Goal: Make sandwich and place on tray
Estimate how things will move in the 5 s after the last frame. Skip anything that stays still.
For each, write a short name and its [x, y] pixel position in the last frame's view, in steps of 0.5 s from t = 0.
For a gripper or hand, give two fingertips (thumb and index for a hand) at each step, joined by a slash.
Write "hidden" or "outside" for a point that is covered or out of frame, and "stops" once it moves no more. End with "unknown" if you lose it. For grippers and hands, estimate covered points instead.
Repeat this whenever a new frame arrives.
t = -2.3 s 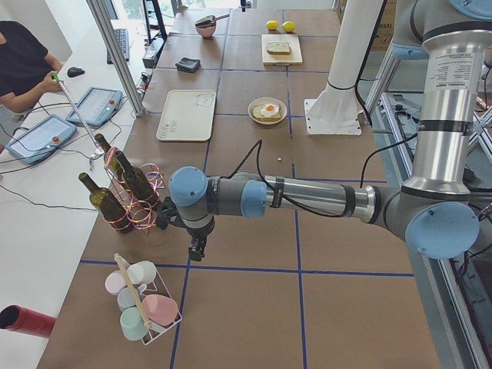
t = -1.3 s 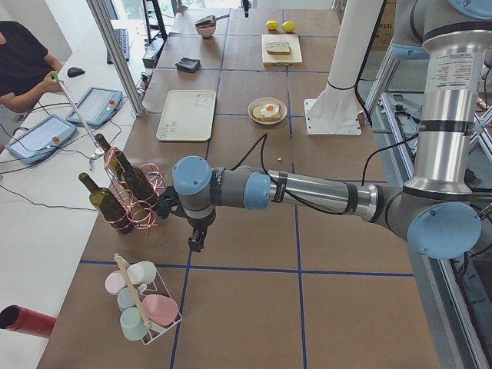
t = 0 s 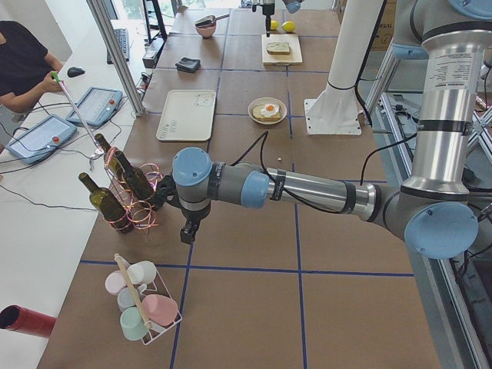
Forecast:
plain bread slice: [278, 48] [278, 48] [278, 48] [278, 48] [278, 48] [278, 48] [278, 48] [276, 50] [264, 57] [259, 76] [261, 99]
robot's right gripper: [269, 39]/[269, 36] [273, 43]/[274, 39] [278, 45]/[278, 41] [279, 46]/[279, 43] [280, 47]/[280, 44] [280, 47]/[280, 46] [280, 47]/[280, 46] [279, 46]/[279, 46] [266, 54]/[266, 54] [257, 74]/[257, 74] [264, 97]/[265, 97]

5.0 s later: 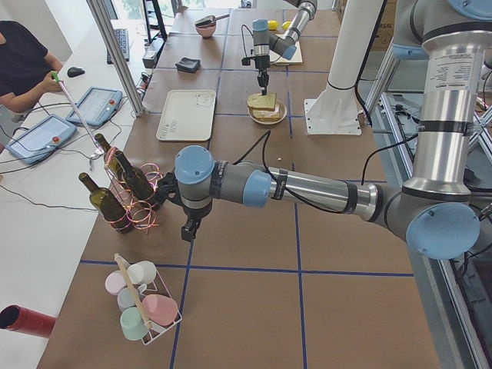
robot's left gripper: [193, 236]/[205, 211] [193, 236]/[205, 211] [193, 236]/[205, 211] [192, 235]/[205, 210] [200, 209]/[212, 186] [228, 162]/[231, 142] [252, 134]/[252, 119] [266, 128]/[265, 119] [274, 126]/[273, 120] stops
robot's right gripper: [265, 97]/[265, 97] [269, 100]/[269, 100] [270, 101]/[271, 101] [271, 102]/[272, 101] [260, 87]/[265, 86] [244, 59]/[250, 59] [240, 49]/[245, 49] stops

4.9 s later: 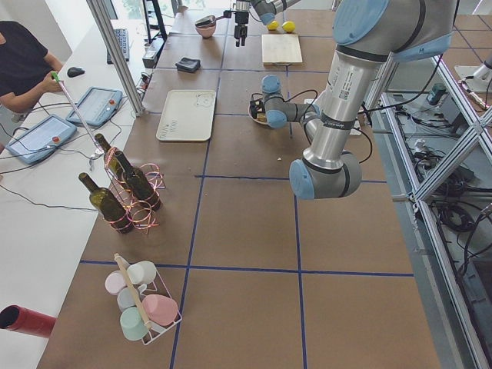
plain bread slice: [268, 106] [265, 102] [262, 98] [245, 96] [210, 97] [187, 100] [185, 103] stops
round white plate: [268, 111] [264, 107] [261, 102] [245, 101] [211, 102] [189, 104] [187, 108] stops
bread slice with fried egg: [267, 111] [264, 107] [261, 103] [246, 101] [211, 103] [188, 105] [186, 108] stops
robot's left gripper: [274, 126]/[273, 122] [273, 127]/[273, 123] [272, 121]/[272, 121] [257, 109]/[256, 108] [220, 107]/[219, 106] [203, 114]/[203, 114] [201, 116]/[201, 116] [202, 118]/[200, 115] [203, 131]/[200, 126] [201, 158]/[200, 152] [188, 192]/[191, 185]
robot's right gripper: [239, 49]/[244, 48] [239, 49]/[244, 48] [239, 49]/[244, 48] [239, 49]/[244, 48] [239, 49]/[243, 48] [238, 49]/[243, 48] [238, 50]/[243, 49] [238, 50]/[243, 49] [237, 49]/[242, 48] [234, 43]/[237, 40] [230, 22]/[232, 17]

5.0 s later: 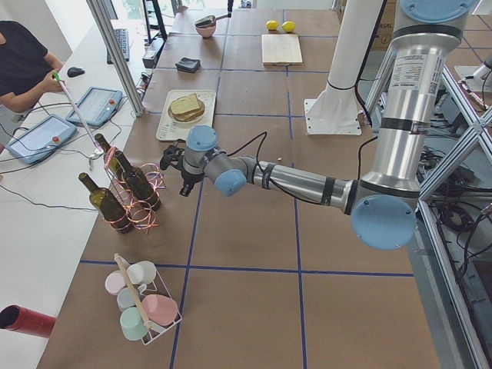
reacher stick with green handle: [78, 116] [74, 110] [70, 107] [71, 110] [74, 115] [77, 119] stops
hand on the left: [56, 72]/[62, 82] [53, 72]/[62, 80] [52, 72]/[62, 79] [53, 72]/[62, 79] [54, 73]/[62, 81] [54, 74]/[61, 82] [49, 78]/[54, 80] [51, 80]/[55, 78] [65, 77]/[69, 74] [78, 75]/[81, 70] [78, 75]/[81, 70]
robot's left gripper: [187, 194]/[190, 188] [174, 220]/[179, 211] [199, 235]/[207, 210] [206, 246]/[215, 220] [203, 247]/[213, 221] [210, 262]/[217, 235] [206, 261]/[214, 235] [204, 259]/[213, 232] [200, 259]/[210, 233] [198, 260]/[208, 234] [193, 256]/[204, 231]
robot's right gripper: [231, 20]/[232, 15] [234, 8]/[234, 2] [237, 8]/[237, 2] [239, 9]/[239, 3] [239, 9]/[239, 3] [239, 9]/[239, 3] [240, 9]/[240, 4] [244, 11]/[245, 6] stops

